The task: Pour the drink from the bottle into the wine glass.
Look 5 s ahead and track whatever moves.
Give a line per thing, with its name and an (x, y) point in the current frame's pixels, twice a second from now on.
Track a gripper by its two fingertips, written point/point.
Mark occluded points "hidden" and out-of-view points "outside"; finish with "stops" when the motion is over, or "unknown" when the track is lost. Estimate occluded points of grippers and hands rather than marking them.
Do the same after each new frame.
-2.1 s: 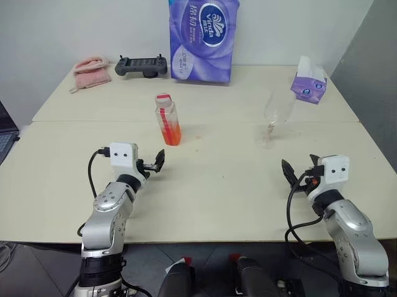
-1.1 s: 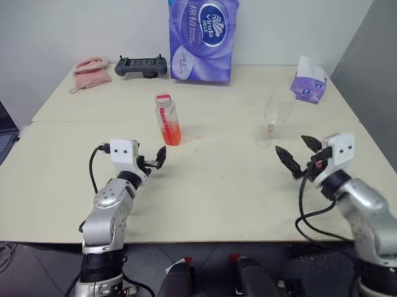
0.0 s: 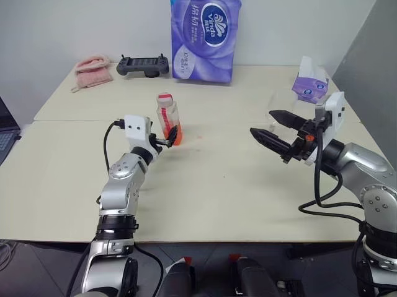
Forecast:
clear plastic drink bottle with red stripe: (169, 121) (169, 121) (169, 121) (169, 121) (197, 131) (218, 142) (223, 148) (224, 149) (233, 163) (231, 153) (232, 151)
white bottle cap with red stripe: (164, 100) (164, 100) (163, 99) (163, 98) (193, 107) (217, 117) (224, 123) (225, 124) (236, 139) (232, 130) (233, 126)
left gripper: (150, 121)/(177, 125) (153, 111)/(180, 114) (155, 107)/(179, 110) (158, 105)/(177, 107) (193, 113)/(207, 122) (222, 123)/(230, 136) (229, 129)/(235, 143) (230, 130)/(236, 144) (243, 145)/(246, 161) (237, 135)/(242, 151) (238, 133)/(243, 148)
right gripper: (250, 129)/(269, 111) (251, 126)/(271, 110) (251, 126)/(272, 110) (251, 126)/(272, 110) (236, 130)/(256, 111) (219, 131)/(238, 110) (208, 129)/(226, 108) (214, 126)/(225, 114) (237, 151)/(239, 127) (229, 137)/(246, 117) (220, 130)/(238, 114)

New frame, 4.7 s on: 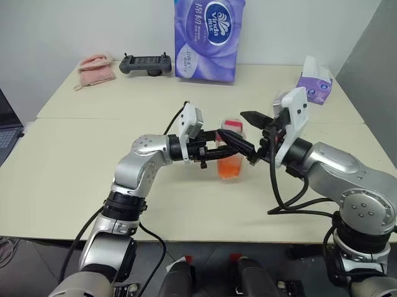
right gripper: (218, 131)/(240, 113) (221, 129)/(237, 115) (239, 132)/(247, 114) (234, 134)/(247, 112) (219, 129)/(239, 110) (226, 131)/(239, 113) (246, 131)/(255, 112) (234, 128)/(250, 107) (225, 127)/(247, 106) (233, 130)/(253, 109) (224, 129)/(244, 109)

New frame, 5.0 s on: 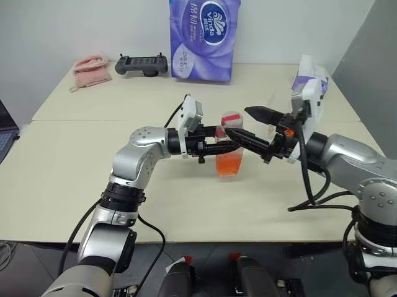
clear plastic drink bottle with red stripe: (230, 147) (230, 147) (231, 146) (231, 146) (232, 147) (232, 147) (224, 138) (195, 117) (163, 114) (143, 115) (143, 116)
white bottle cap with red stripe: (232, 121) (233, 120) (245, 104) (268, 129) (294, 174) (297, 177) hidden (297, 177) stops
left gripper: (238, 130)/(243, 145) (238, 130)/(243, 145) (239, 129)/(243, 144) (239, 129)/(244, 144) (239, 131)/(244, 146) (240, 131)/(245, 146) (229, 122)/(237, 135) (192, 102)/(206, 109) (154, 99)/(170, 103) (130, 102)/(150, 104) (128, 107)/(154, 110)
right gripper: (224, 129)/(244, 109) (221, 122)/(233, 111) (233, 104)/(247, 94) (258, 127)/(272, 121) (283, 169)/(302, 165) (278, 172)/(307, 165) (266, 160)/(289, 144) (250, 134)/(270, 109) (237, 127)/(255, 100) (228, 121)/(246, 95) (226, 124)/(244, 99)

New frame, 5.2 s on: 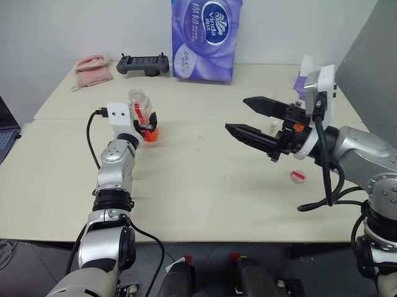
clear wine glass: (275, 117) (275, 117) (275, 117) (275, 117) (272, 116) (265, 114) (217, 119) (204, 119) (202, 122) stops
left gripper: (127, 109)/(155, 112) (128, 124)/(156, 128) (180, 132)/(198, 152) (184, 135)/(201, 154) (180, 137)/(197, 156) (172, 144)/(190, 162) (128, 175)/(153, 188) (113, 177)/(141, 190) (113, 173)/(141, 186) (114, 171)/(142, 184) (120, 162)/(147, 172)
right gripper: (225, 126)/(243, 100) (230, 133)/(249, 112) (259, 152)/(284, 145) (256, 137)/(282, 133) (257, 129)/(278, 126) (256, 127)/(264, 125) (211, 132)/(217, 130) (199, 131)/(205, 129) (198, 135)/(205, 133) (190, 141)/(211, 134) (202, 150)/(224, 140)

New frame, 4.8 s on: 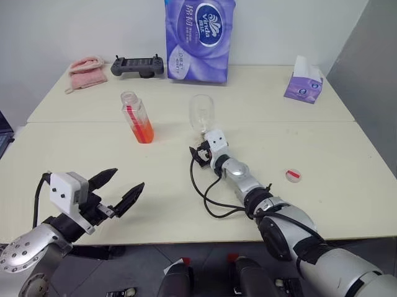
clear plastic drink bottle with red stripe: (141, 118) (141, 118) (141, 118) (141, 118) (141, 118) (142, 117) (144, 117) (157, 83) (169, 83) (172, 82) (173, 80)
left gripper: (118, 169)/(145, 183) (123, 151)/(151, 157) (122, 139)/(150, 142) (125, 129)/(153, 132) (128, 120)/(155, 122) (131, 120)/(155, 122) (135, 122)/(153, 124) (148, 85)/(163, 93) (159, 76)/(168, 91) (163, 72)/(167, 89) (164, 68)/(165, 85)
right gripper: (189, 147)/(213, 138) (222, 155)/(240, 143) (236, 168)/(247, 142) (233, 164)/(246, 138) (229, 159)/(244, 134) (230, 154)/(247, 129) (232, 147)/(251, 123) (230, 134)/(251, 113) stops

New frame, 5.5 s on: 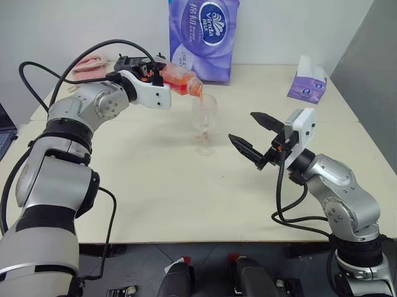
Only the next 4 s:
clear plastic drink bottle with red stripe: (174, 77) (173, 76) (173, 74) (172, 73) (175, 69) (153, 68) (133, 99) (133, 120) (135, 121)
left gripper: (166, 64)/(164, 82) (166, 62)/(163, 80) (165, 60)/(162, 78) (165, 59)/(161, 77) (168, 57)/(168, 75) (143, 70)/(158, 79) (123, 106)/(144, 108) (123, 126)/(148, 128) (125, 137)/(153, 139)
right gripper: (228, 134)/(250, 113) (229, 133)/(251, 113) (229, 132)/(252, 112) (229, 132)/(252, 111) (229, 134)/(252, 113) (229, 154)/(248, 130) (226, 164)/(244, 137) (226, 163)/(244, 138) (239, 165)/(259, 144)

